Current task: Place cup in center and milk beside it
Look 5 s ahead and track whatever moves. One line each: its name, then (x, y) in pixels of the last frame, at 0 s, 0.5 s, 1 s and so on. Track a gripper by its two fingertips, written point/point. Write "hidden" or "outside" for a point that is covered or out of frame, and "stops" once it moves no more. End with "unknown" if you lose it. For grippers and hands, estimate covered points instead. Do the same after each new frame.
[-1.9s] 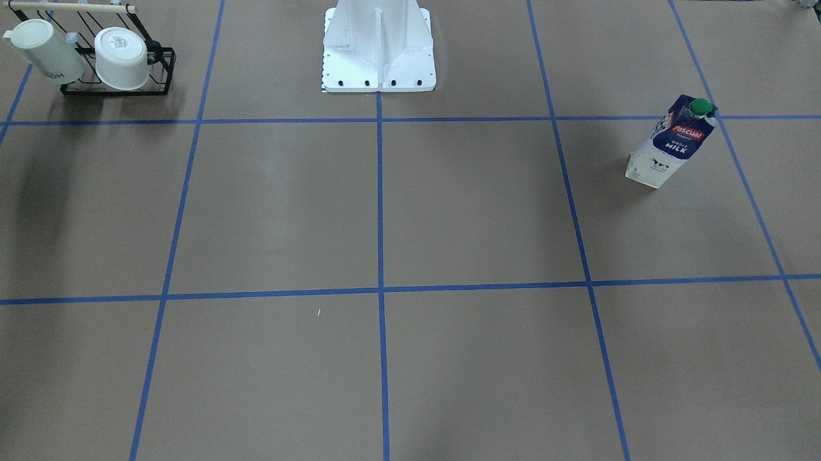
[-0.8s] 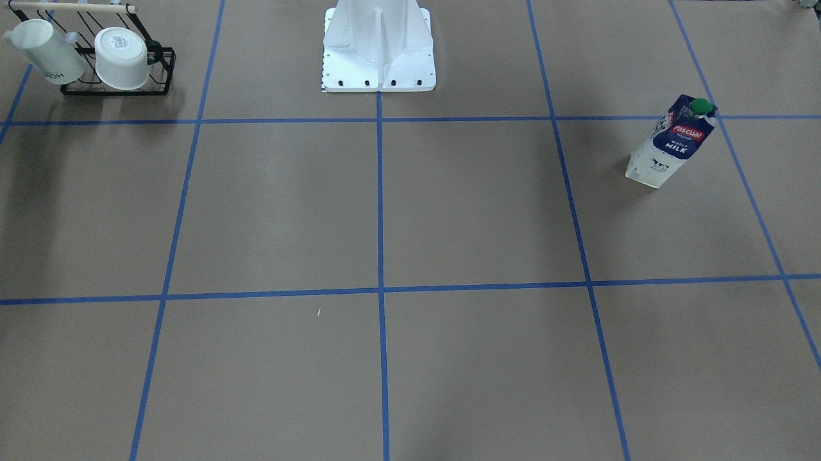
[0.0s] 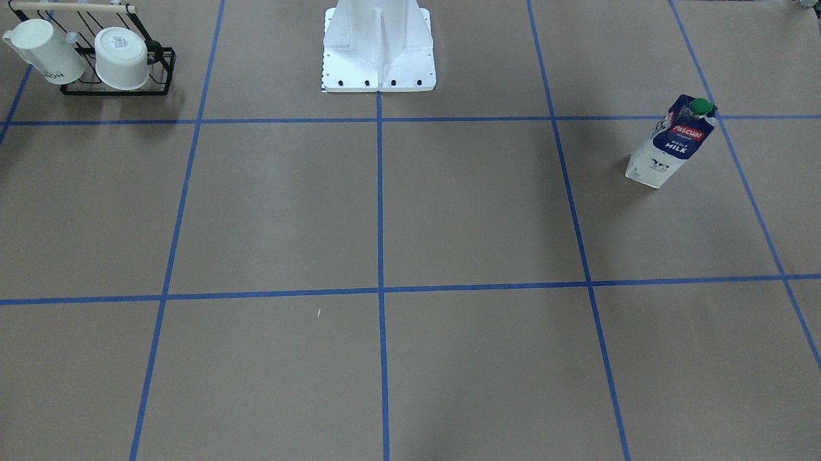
robot's left gripper: outside outside outside outside outside outside outside outside outside outside outside/(803, 169)
robot's right gripper: outside outside outside outside outside outside outside (195, 257)/(193, 257) (347, 287)/(344, 287) (368, 285)/(363, 284) (332, 292)/(293, 284)

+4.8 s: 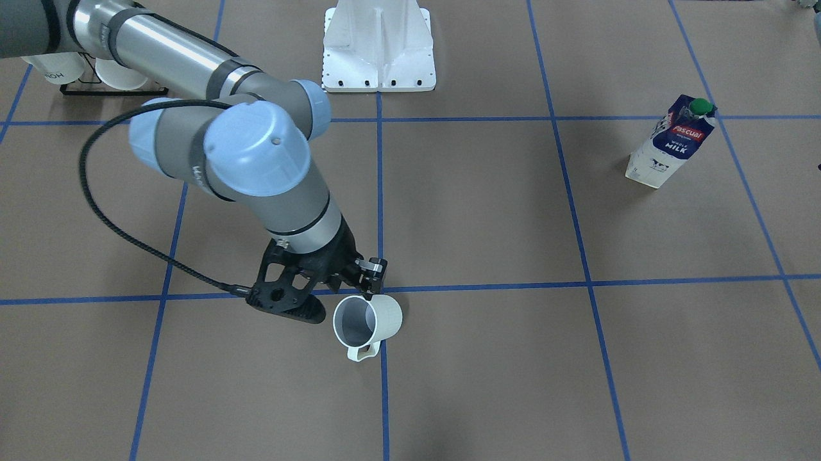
white mug: (367, 324) (376, 315) (384, 307) stops
blue and white milk carton: (671, 142) (671, 142) (671, 142) (671, 142) (669, 143) (666, 146) (662, 148) (588, 207) (514, 262) (458, 295) (436, 310)
robot's left gripper: outside (797, 156)/(748, 149) (753, 121)/(703, 114) (733, 117)/(684, 109) (722, 122)/(674, 114) (711, 135)/(665, 128) (689, 142)/(662, 137) (622, 168)/(592, 164) (524, 257)/(493, 259) (458, 290)/(426, 294) (476, 286)/(418, 292)
robot's right gripper: (366, 289)/(335, 283) (205, 284)/(152, 278) (77, 276)/(27, 269) (46, 256)/outside (46, 250)/outside (56, 249)/(6, 247) stops

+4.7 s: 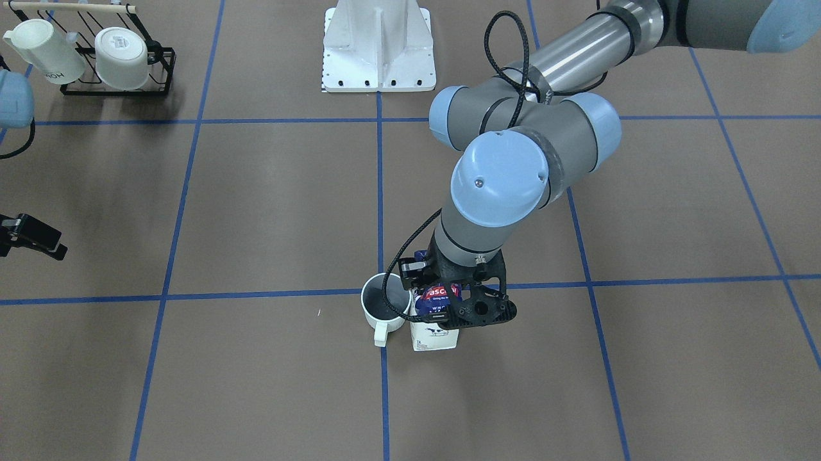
robot's left gripper: (457, 289)/(419, 293) (507, 277)/(447, 282) (656, 204)/(603, 202) outside/(772, 188) outside/(815, 181) outside outside outside outside/(816, 155) outside/(814, 149) outside/(813, 145)
robot's right gripper: (61, 254)/(9, 252) (60, 254)/(8, 252) (50, 259)/outside outside outside outside outside outside outside outside outside

